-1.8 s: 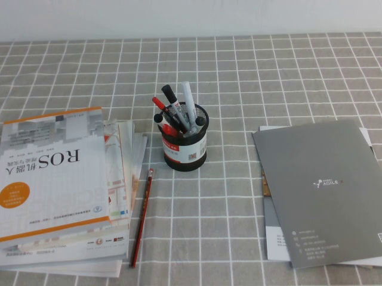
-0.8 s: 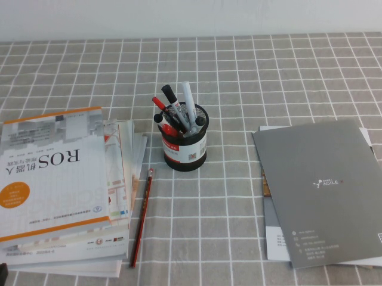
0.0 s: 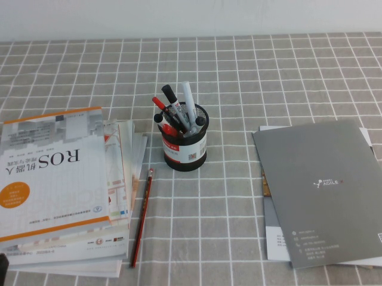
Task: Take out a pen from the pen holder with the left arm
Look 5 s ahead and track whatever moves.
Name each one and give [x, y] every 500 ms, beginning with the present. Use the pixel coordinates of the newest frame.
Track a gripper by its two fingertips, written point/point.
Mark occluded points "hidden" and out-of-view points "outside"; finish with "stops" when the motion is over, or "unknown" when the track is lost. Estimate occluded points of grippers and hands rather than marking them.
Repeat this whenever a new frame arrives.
black robot gripper: outside outside outside [60, 163]/[61, 171] [86, 167]/[86, 175] [103, 165]/[103, 172] [100, 138]/[107, 144] [94, 102]/[133, 108] [147, 126]/[178, 139] [150, 123]/[180, 137] [148, 119]/[179, 133]

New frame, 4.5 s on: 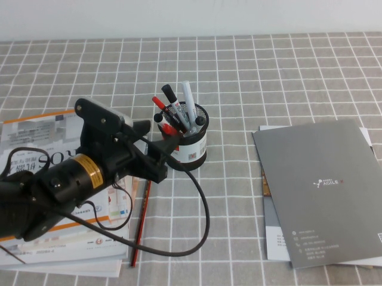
white marker with black cap: [174, 136] [174, 136] [174, 136] [174, 132] [173, 132] [174, 135] [174, 136] [174, 132] [173, 131] [173, 130] [170, 118]
black robot gripper: [150, 123]/[180, 137] [148, 119]/[179, 133] [143, 113]/[172, 126] [132, 107]/[161, 118] [127, 102]/[157, 113] [132, 104]/[159, 114] [139, 108]/[162, 117] [142, 99]/[165, 109] [147, 102]/[165, 111] [152, 109]/[164, 116] [152, 97]/[162, 103]

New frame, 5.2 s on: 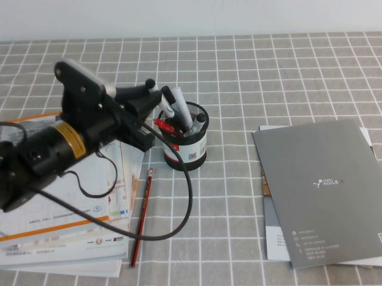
white marker with black cap: [168, 110] [121, 59] [130, 63] [141, 143] [136, 185] [132, 184] [136, 184] [140, 185] [144, 186] stops
red pencil: [142, 217] [142, 217] [142, 217] [142, 217] [142, 217] [143, 217] [143, 217] [158, 219] [195, 224] [209, 226] [209, 226]
black robot gripper: [151, 87]/[161, 94] [106, 39]/[115, 46] [116, 39]/[126, 46] [134, 115]/[142, 121] [132, 156]/[139, 161] [127, 156]/[136, 159] [132, 155]/[142, 157] [136, 152]/[147, 155] [138, 146]/[152, 150] [143, 142]/[147, 175] [113, 160]/[115, 184]

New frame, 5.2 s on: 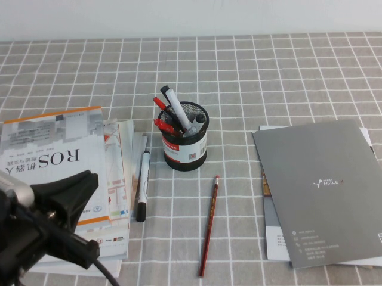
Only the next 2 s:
black robot gripper: [91, 172]/[97, 178] [72, 203]/[79, 208] [36, 233]/[42, 239] outside outside

